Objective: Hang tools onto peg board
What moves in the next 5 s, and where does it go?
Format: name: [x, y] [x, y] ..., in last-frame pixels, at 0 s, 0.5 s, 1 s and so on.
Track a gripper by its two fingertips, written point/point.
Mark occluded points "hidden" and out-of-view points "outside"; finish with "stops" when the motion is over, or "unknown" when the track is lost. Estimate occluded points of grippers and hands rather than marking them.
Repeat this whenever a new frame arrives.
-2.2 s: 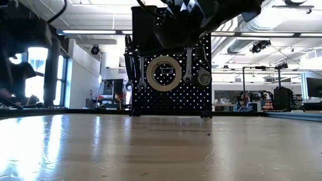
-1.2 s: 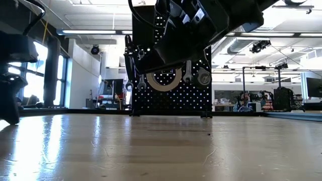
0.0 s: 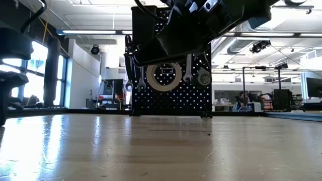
blue T-handle hex key: hidden [23, 127] [65, 128] [107, 129] [107, 129] [107, 129] [132, 128] [147, 127] [147, 127] [147, 127] [131, 125]
robot's left gripper: [3, 130]/outside [68, 120]/[55, 127] [131, 118]/[127, 124] [141, 87]/[138, 89] [80, 109]/[67, 112] [105, 121]/[99, 128] [146, 117]/[145, 125] [152, 87]/[153, 91] [133, 107]/[133, 108] [131, 118]/[135, 121] [133, 119]/[138, 124]
robot's right gripper: [136, 65]/[135, 68] [138, 68]/[137, 71] [152, 91]/[152, 92] [156, 98]/[156, 98] [147, 117]/[147, 116] [139, 120]/[138, 119] [134, 115]/[136, 114] [141, 112]/[143, 111] [165, 119]/[168, 113] [168, 131]/[170, 127] [173, 135]/[176, 133]

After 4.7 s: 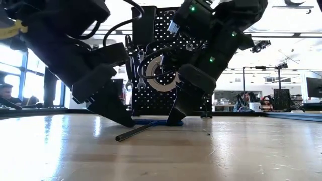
blue T-handle hex key: [147, 127] [123, 124] [122, 124] [123, 124] [123, 124] [123, 124] [123, 124] [126, 124] [127, 125] [128, 125] [125, 125]
robot's left gripper: [125, 123]/[130, 127] [138, 118]/[142, 123] [137, 93]/[140, 95] [101, 87]/[95, 88] [94, 120]/[88, 128] [96, 133]/[93, 136] [92, 138]/[91, 139] [96, 135]/[96, 135] [101, 130]/[101, 130] stops
robot's right gripper: [169, 132]/[171, 130] [175, 136]/[178, 135] [180, 138]/[183, 136] [188, 131]/[190, 127] [186, 129]/[189, 127] [185, 128]/[188, 126] [171, 118]/[176, 119] [168, 115]/[176, 117] [165, 129]/[174, 131] [163, 134]/[177, 140] [153, 126]/[167, 135]

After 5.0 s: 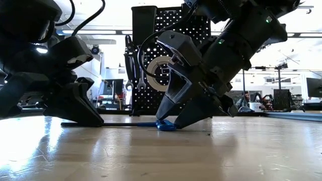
blue T-handle hex key: [125, 125] [130, 125] [133, 125] [136, 126] [134, 126] [132, 126] [130, 126] [127, 124] [124, 121] [124, 117] [125, 115]
robot's left gripper: [102, 129]/[102, 129] [107, 126]/[107, 126] [108, 126]/[108, 126] [128, 118]/[128, 118] [125, 105]/[123, 105] [123, 111]/[119, 112] [151, 138]/[148, 141] [151, 141]/[151, 141] [152, 122]/[152, 122] [153, 117]/[153, 118] [153, 115]/[153, 115]
robot's right gripper: [153, 124]/[167, 133] [145, 67]/[156, 83] [186, 112]/[199, 121] [171, 133]/[186, 140] [170, 132]/[183, 139] [168, 130]/[181, 138] [164, 128]/[178, 136] [170, 121]/[183, 128] [177, 104]/[190, 114] [176, 103]/[189, 111] [185, 110]/[195, 114]

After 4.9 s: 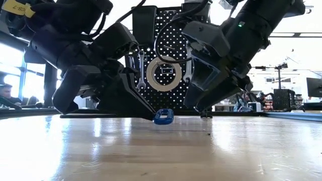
blue T-handle hex key: [124, 116] [127, 113] [130, 110] [133, 98] [137, 78] [145, 101] [149, 116] [147, 118] [146, 119] [146, 119] [142, 120]
robot's left gripper: [153, 116]/[153, 116] [156, 112]/[156, 112] [158, 107]/[158, 107] [164, 97]/[164, 97] [162, 61]/[162, 61] [159, 47]/[159, 47] [156, 51]/[156, 51] [152, 99]/[154, 100] [157, 128]/[158, 129] [160, 118]/[161, 118] [162, 113]/[162, 113]
robot's right gripper: [185, 110]/[196, 115] [161, 50]/[169, 64] outside outside [244, 9]/[238, 23] [199, 26]/[201, 41] [179, 51]/[185, 63] [190, 75]/[197, 83] [193, 83]/[201, 90] [180, 107]/[187, 115] [172, 109]/[179, 119]

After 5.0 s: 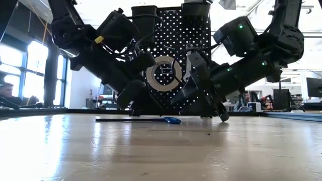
blue T-handle hex key: [142, 120] [143, 120] [143, 120] [144, 120] [145, 119] [144, 121] [145, 121] [149, 119] [152, 114] [156, 113] [161, 111]
robot's left gripper: [162, 113]/[162, 113] [158, 116]/[158, 118] [155, 119]/[155, 121] [155, 121]/[155, 122] [162, 101]/[162, 101] [146, 117]/[146, 117] [151, 123]/[150, 124] [155, 120]/[155, 120] [163, 109]/[163, 109] [165, 106]/[165, 106] [165, 106]/[165, 106]
robot's right gripper: [172, 109]/[179, 119] [173, 111]/[181, 121] [173, 112]/[181, 122] [178, 119]/[187, 129] [180, 122]/[190, 133] [185, 125]/[194, 135] [186, 131]/[197, 139] [186, 133]/[198, 139] [185, 130]/[196, 137] [177, 123]/[188, 129] [175, 122]/[176, 122]

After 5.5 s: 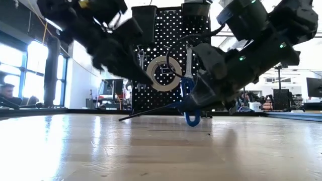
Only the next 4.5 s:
blue T-handle hex key: [166, 107] [151, 83] [144, 61] [140, 57] [141, 59] [140, 59] [137, 57] [137, 56] [139, 63] [135, 68]
robot's left gripper: [153, 86]/[153, 86] [138, 73]/[133, 70] [136, 75]/[130, 71] [138, 71]/[132, 66] [138, 70]/[134, 66] [142, 68]/[138, 63] [142, 67]/[140, 64] [143, 63]/[143, 63] [146, 68]/[146, 68] [142, 74]/[142, 74]
robot's right gripper: [180, 117]/[180, 118] [174, 87]/[174, 88] [161, 61]/[162, 62] [158, 58]/[158, 58] [160, 61]/[161, 62] [158, 61]/[158, 61] [154, 57]/[154, 58] [154, 58]/[154, 59] [160, 66]/[163, 69] [176, 60]/[180, 63]

